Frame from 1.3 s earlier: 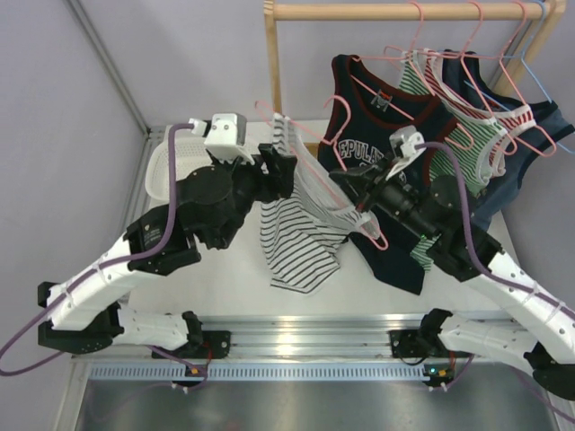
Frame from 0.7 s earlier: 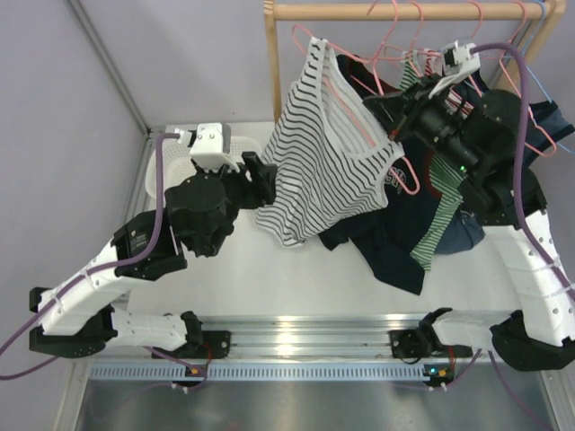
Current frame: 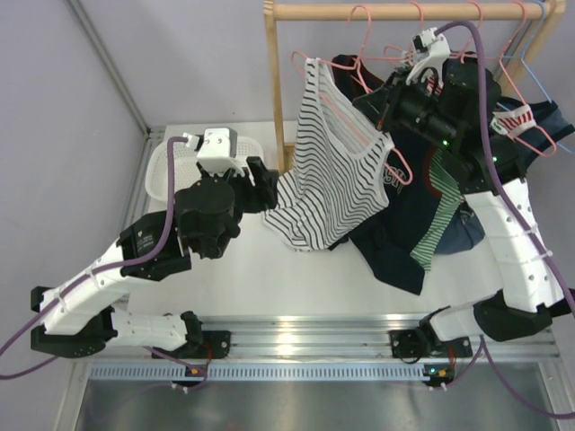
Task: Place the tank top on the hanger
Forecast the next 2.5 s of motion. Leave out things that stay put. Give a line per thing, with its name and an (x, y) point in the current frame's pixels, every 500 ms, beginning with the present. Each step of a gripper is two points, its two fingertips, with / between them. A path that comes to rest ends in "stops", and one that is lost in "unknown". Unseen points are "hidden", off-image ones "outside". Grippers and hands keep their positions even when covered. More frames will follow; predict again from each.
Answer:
black and white striped tank top: (328, 165) (326, 152) (324, 139) (323, 151) stops
pink hanger: (354, 99) (353, 82) (353, 72) (345, 81) stops
robot's right gripper: (355, 100)/(355, 100) (353, 81)/(353, 81) (351, 68)/(351, 68) (343, 84)/(344, 84) (341, 82)/(362, 83) (378, 117)/(413, 117)

